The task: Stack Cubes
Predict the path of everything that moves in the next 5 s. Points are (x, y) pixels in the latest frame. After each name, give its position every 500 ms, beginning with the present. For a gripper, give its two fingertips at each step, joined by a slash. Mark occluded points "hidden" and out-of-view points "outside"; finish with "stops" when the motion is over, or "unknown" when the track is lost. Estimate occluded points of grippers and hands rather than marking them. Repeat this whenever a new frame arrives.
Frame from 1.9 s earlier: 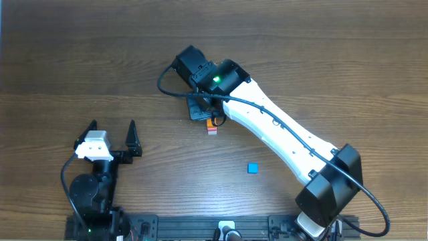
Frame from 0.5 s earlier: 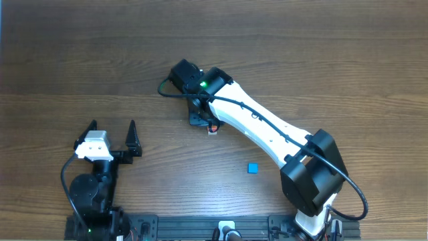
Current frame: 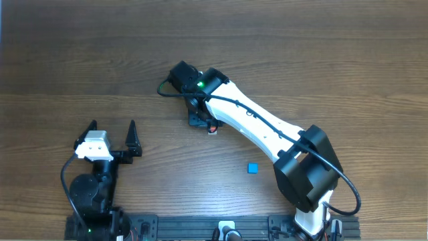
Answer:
robot's right gripper: (209, 121)/(213, 121) (208, 121)/(213, 120) (209, 120)/(214, 120) (209, 120)/(214, 120) (205, 122)/(220, 121) (198, 124)/(229, 122) (219, 155)/(254, 150) (239, 173)/(270, 172) (236, 170)/(266, 170) (243, 170)/(260, 169) (248, 169)/(256, 169)

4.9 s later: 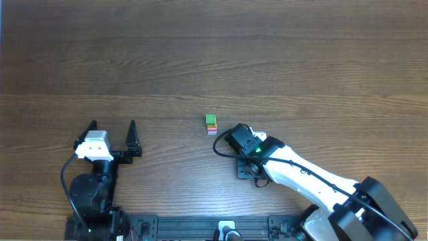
robot's right gripper: (247, 169)/(257, 169) (251, 170)/(255, 170) (237, 137)/(241, 137) (212, 118)/(217, 117) (209, 118)/(214, 117) (209, 118)/(213, 118) (209, 118)/(214, 118) (203, 118)/(220, 117) (195, 116)/(227, 114) (260, 70)/(303, 68) (319, 120)/(363, 124)

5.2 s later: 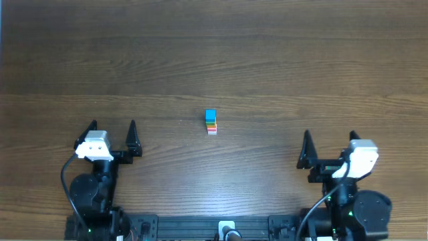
robot's right gripper: (308, 131)/(350, 131) (292, 129)/(331, 124) (285, 128)/(320, 124) (287, 125)/(322, 121) stops

